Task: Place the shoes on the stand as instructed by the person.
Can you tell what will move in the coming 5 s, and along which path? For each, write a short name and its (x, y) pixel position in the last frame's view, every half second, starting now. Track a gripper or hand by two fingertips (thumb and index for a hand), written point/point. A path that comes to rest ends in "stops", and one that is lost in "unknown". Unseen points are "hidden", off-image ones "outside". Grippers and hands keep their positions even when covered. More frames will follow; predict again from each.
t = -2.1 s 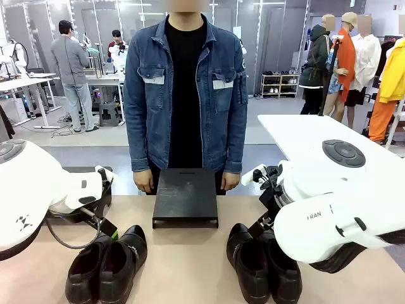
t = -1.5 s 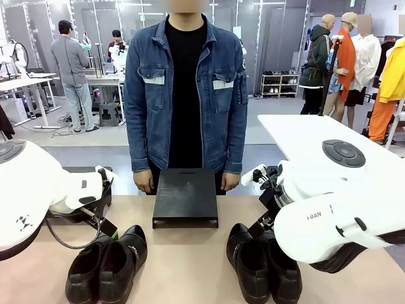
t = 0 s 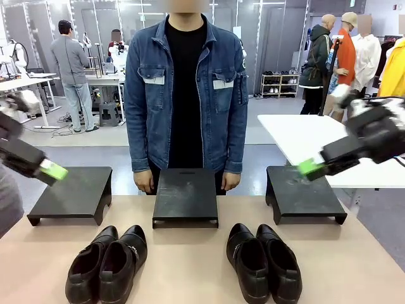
hand on the left: (153, 187)/(149, 192) (153, 187)/(149, 192) (153, 186)/(150, 190) (147, 154)/(143, 158) (140, 122)/(137, 126) (158, 95)/(158, 104) (183, 150)/(181, 166) (177, 150)/(176, 167) (179, 149)/(175, 167) (183, 146)/(175, 163) (184, 144)/(176, 161)
hand on the right: (221, 188)/(226, 190) (222, 188)/(227, 190) (223, 187)/(228, 189) (231, 187)/(235, 190) (239, 188)/(243, 191) (231, 187)/(235, 189) (225, 184)/(229, 186) (224, 185)/(228, 187) (225, 186)/(229, 189) (235, 186)/(240, 189) (240, 188)/(244, 191)
robot's left gripper: (58, 174)/(53, 180) outside outside outside outside outside outside outside outside outside (59, 194)/(30, 200)
robot's right gripper: (310, 178)/(306, 167) (393, 189)/outside outside stops

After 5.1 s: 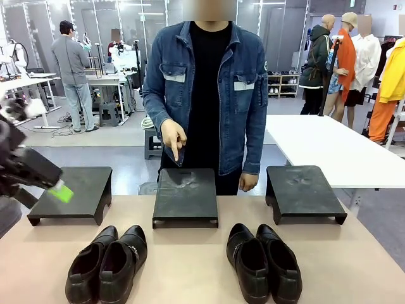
pair of black leather shoes: (106, 265) (106, 265) (106, 265) (106, 265) (106, 265) (106, 265) (106, 265) (105, 262) (102, 250) (99, 248) (104, 239)
hand on the right: (240, 188)/(245, 191) (225, 189)/(230, 191) stops
robot's left gripper: (70, 200)/(39, 203) (97, 222)/(61, 224) (107, 228)/(71, 232) (113, 247)/(78, 251) (116, 258)/(81, 263) (103, 269)/(102, 269) (105, 271)/(100, 271) (103, 267)/(101, 267) (100, 250)/(98, 250) (97, 250)/(94, 250) (100, 247)/(97, 247)

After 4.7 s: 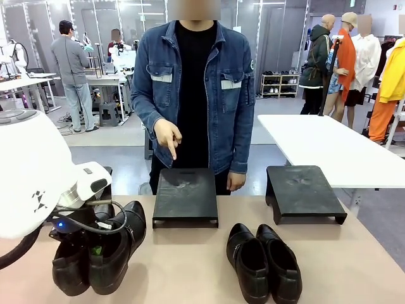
pair of black leather shoes: (99, 249) (107, 232) (142, 198) (164, 183) (176, 181) (183, 177) (184, 181) (185, 184) (185, 187) stops
hand on the left: (180, 143)/(175, 160) (180, 142)/(176, 159) (182, 141)/(177, 158) (184, 141)/(179, 156) (183, 141)/(179, 157) (181, 143)/(177, 158) (181, 143)/(176, 159) (180, 144)/(176, 160) (180, 144)/(175, 160) (174, 151)/(170, 164) (166, 168)/(162, 173)
hand on the right: (227, 189)/(232, 191) (228, 189)/(232, 191) (228, 188)/(232, 191) (230, 187)/(234, 189) (233, 183)/(237, 185) (233, 181)/(238, 183) (233, 182)/(238, 184) (233, 183)/(238, 185) (234, 184)/(238, 186) (236, 186)/(241, 188) (238, 188)/(242, 190)
robot's left gripper: (97, 251)/(94, 251) (107, 234)/(105, 234) (140, 202)/(137, 202) (165, 184)/(162, 184) (177, 185)/(175, 185) (183, 182)/(181, 182) (183, 185)/(181, 185) (188, 188)/(179, 188) (194, 184)/(174, 183) (198, 182)/(173, 181) (198, 182)/(172, 181)

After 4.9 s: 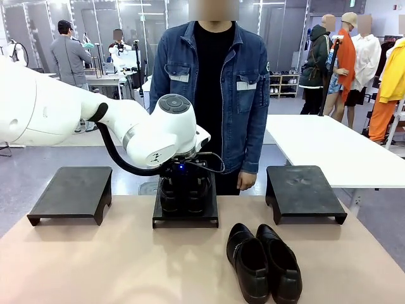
hand on the left: (166, 167)/(162, 172) (165, 170)/(160, 175) (163, 174)/(159, 178) (159, 176)/(155, 180) (155, 178)/(152, 182) (153, 179)/(150, 182) (154, 177)/(150, 181) (154, 170)/(150, 174) (144, 129)/(138, 132) (111, 121)/(91, 126) (113, 146)/(89, 159)
hand on the right: (237, 188)/(242, 190) (239, 187)/(243, 190) (240, 187)/(245, 189) (236, 187)/(240, 190) (231, 188)/(235, 190) (228, 188)/(232, 191) (228, 188)/(233, 191) (231, 189)/(236, 192) (236, 190)/(240, 193) (221, 189)/(226, 191) (220, 186)/(224, 188)
robot's left gripper: (198, 182)/(172, 181) (198, 182)/(172, 181) (198, 181)/(172, 180) (171, 171)/(144, 174) (113, 163)/(95, 177) (15, 186)/(21, 206) outside stops

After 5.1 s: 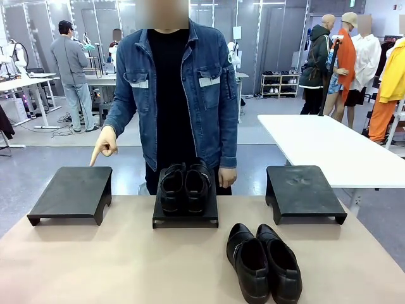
hand on the left: (115, 151)/(91, 166) (115, 149)/(92, 164) (117, 146)/(94, 160) (119, 143)/(96, 157) stops
hand on the right: (220, 186)/(225, 187) (220, 187)/(225, 190) (227, 188)/(231, 192) (232, 189)/(236, 192) (233, 190)/(237, 193) stops
robot's left gripper: outside outside outside/(2, 224) (77, 190)/(78, 211) (162, 190)/(138, 206) (213, 203)/(176, 210) (250, 220)/(212, 224) (278, 223)/(241, 228) (285, 240)/(250, 244) (281, 249)/(249, 252) (272, 260)/(252, 261)

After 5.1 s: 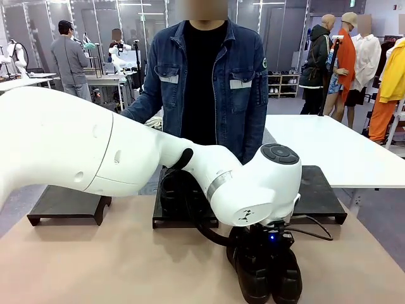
pair of black leather shoes: (265, 263) (263, 263) (263, 257) (204, 246) (145, 235) (77, 208) (44, 182) (56, 171) (62, 170) (66, 175) (68, 180)
hand on the left: (121, 141)/(97, 155) (121, 141)/(97, 155) (121, 141)/(98, 155) (121, 141)/(98, 155) (121, 141)/(98, 155) (122, 141)/(98, 155) (122, 140)/(99, 154) (124, 139)/(101, 153) (122, 136)/(99, 150) (120, 133)/(95, 146) (118, 131)/(92, 143)
robot's left gripper: (266, 261)/(257, 262) (265, 262)/(261, 262) (265, 253)/(261, 253) (244, 230)/(240, 229) (152, 221)/(149, 221) (61, 200)/(58, 199) (38, 172)/(35, 172) (56, 163)/(54, 163) (58, 167)/(55, 167) (63, 172)/(61, 172) (67, 179)/(65, 179)

